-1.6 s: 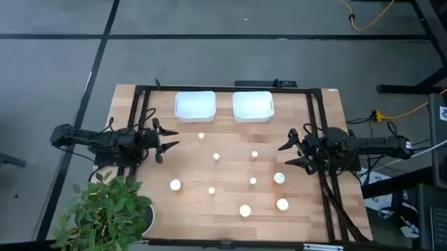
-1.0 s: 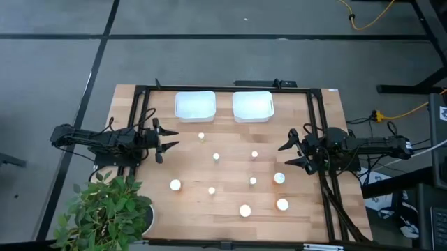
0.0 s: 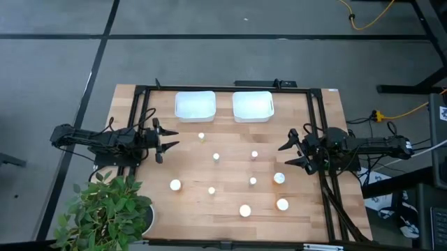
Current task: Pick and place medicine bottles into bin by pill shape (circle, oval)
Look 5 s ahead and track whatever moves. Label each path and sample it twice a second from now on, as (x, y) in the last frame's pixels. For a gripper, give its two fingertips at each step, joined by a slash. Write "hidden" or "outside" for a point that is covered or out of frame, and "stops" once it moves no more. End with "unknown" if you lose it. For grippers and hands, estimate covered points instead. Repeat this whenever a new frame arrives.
robot's right gripper: (285, 162)/(278, 150) (280, 149)/(276, 141) (286, 128)/(283, 122) (293, 117)/(290, 110) (276, 129)/(281, 126) (260, 148)/(268, 145) (251, 159)/(260, 157) (248, 151)/(259, 148) (249, 152)/(260, 147) (249, 158)/(259, 152) (251, 158)/(256, 154)

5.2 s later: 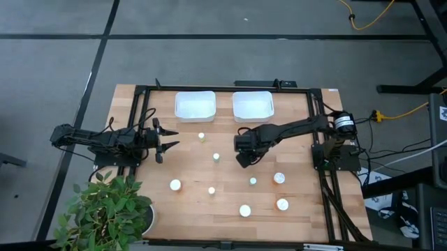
robot's right gripper: (252, 157)/(256, 154) (243, 122)/(247, 118) (249, 105)/(253, 102) (247, 103)/(251, 101) (247, 103)/(252, 100) (246, 103)/(252, 100) (245, 105)/(251, 102) (244, 104)/(249, 100) (224, 131)/(226, 125) (225, 159)/(223, 152) (220, 159)/(219, 152)

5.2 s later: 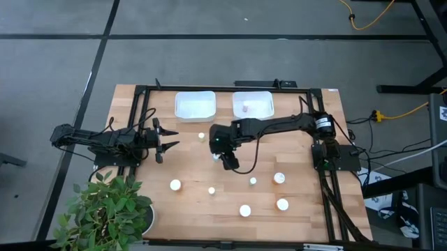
robot's right gripper: (219, 159)/(217, 151) (218, 160)/(217, 153) (217, 161)/(215, 152) (217, 162)/(214, 150) (217, 164)/(214, 152) (215, 161)/(214, 152) (217, 154)/(217, 150) (228, 119)/(229, 115) (250, 103)/(253, 98) (257, 92)/(260, 88) (257, 103)/(260, 99)

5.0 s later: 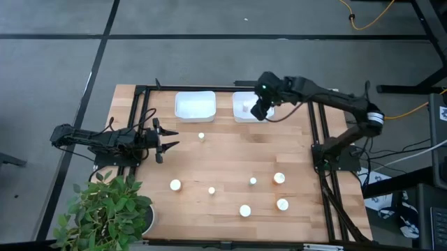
robot's right gripper: (257, 103)/(260, 99) (255, 103)/(258, 99) (251, 102)/(254, 98) (253, 104)/(256, 101) (254, 104)/(257, 101) (254, 104)/(257, 101) (253, 106)/(256, 101) (252, 106)/(257, 101) (251, 107)/(255, 102) (250, 103)/(254, 98) (238, 96)/(242, 91)

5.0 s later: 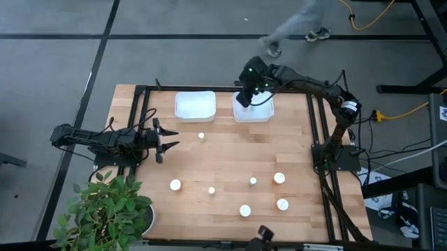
robot's right gripper: (238, 96)/(242, 91) (221, 114)/(222, 107) (216, 135)/(215, 128) (208, 153)/(209, 143) (204, 145)/(208, 133) (197, 141)/(201, 128) (187, 110)/(194, 99) (198, 130)/(204, 118) (199, 143)/(203, 131) stops

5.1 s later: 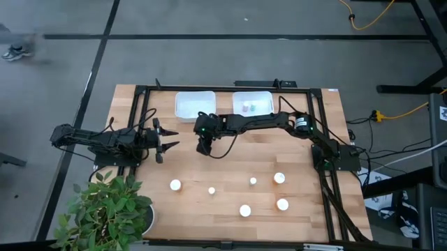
robot's right gripper: (199, 139)/(201, 134) (199, 139)/(201, 134) (199, 142)/(202, 135) (199, 141)/(202, 133) (199, 141)/(202, 134) (200, 137)/(203, 133) (226, 105)/(230, 101) (260, 98)/(264, 95) (265, 103)/(270, 102) (257, 100)/(261, 99) (262, 98)/(266, 97)

